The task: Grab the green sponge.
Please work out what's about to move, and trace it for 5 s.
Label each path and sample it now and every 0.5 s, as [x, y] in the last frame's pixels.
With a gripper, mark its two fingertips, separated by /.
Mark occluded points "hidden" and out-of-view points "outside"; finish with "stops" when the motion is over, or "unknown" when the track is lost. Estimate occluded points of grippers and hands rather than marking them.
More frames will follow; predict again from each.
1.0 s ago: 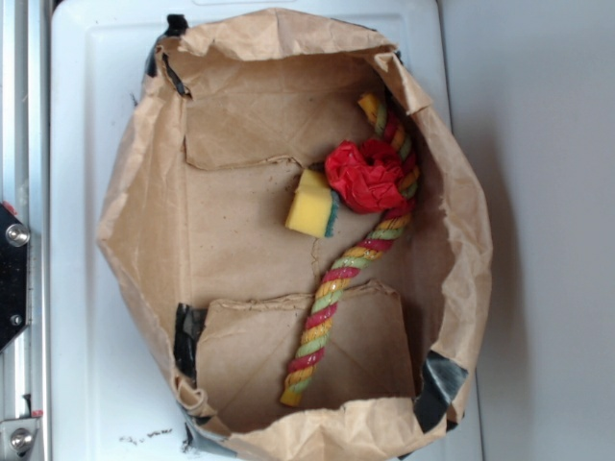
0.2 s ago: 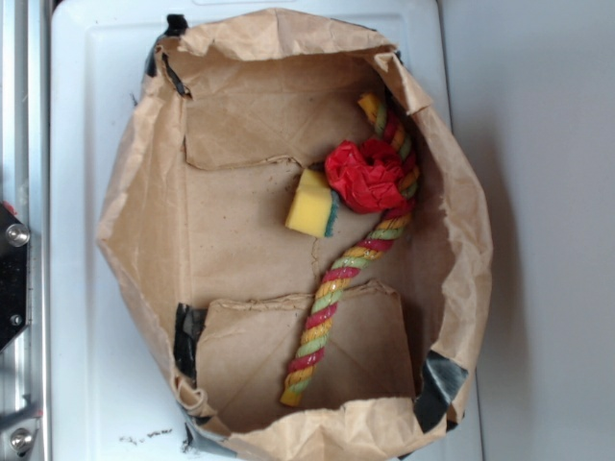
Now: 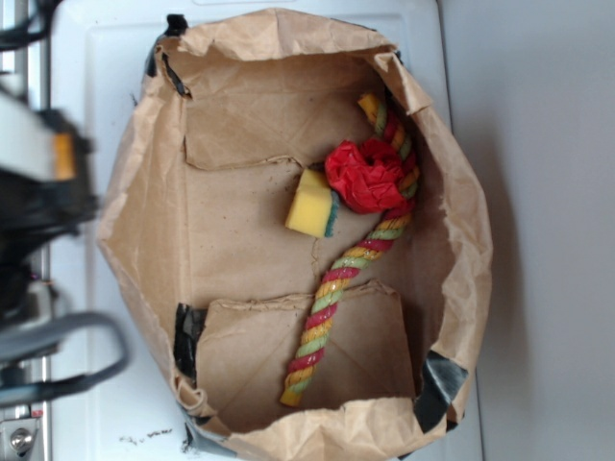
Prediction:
yellow and green sponge: [312, 204] [312, 204] [312, 204] hidden [312, 204] [312, 204] [312, 204] hidden hidden hidden [322, 171]
robot's right gripper: [93, 147]/[107, 296] [201, 123]/[210, 259] [275, 136]/[269, 259] [331, 154]/[312, 260] [356, 159]/[339, 256] [372, 165]/[358, 254] [338, 218]/[326, 303] [366, 213]/[359, 263] [367, 218]/[363, 253] [346, 152]/[347, 181] [347, 139]/[347, 172]

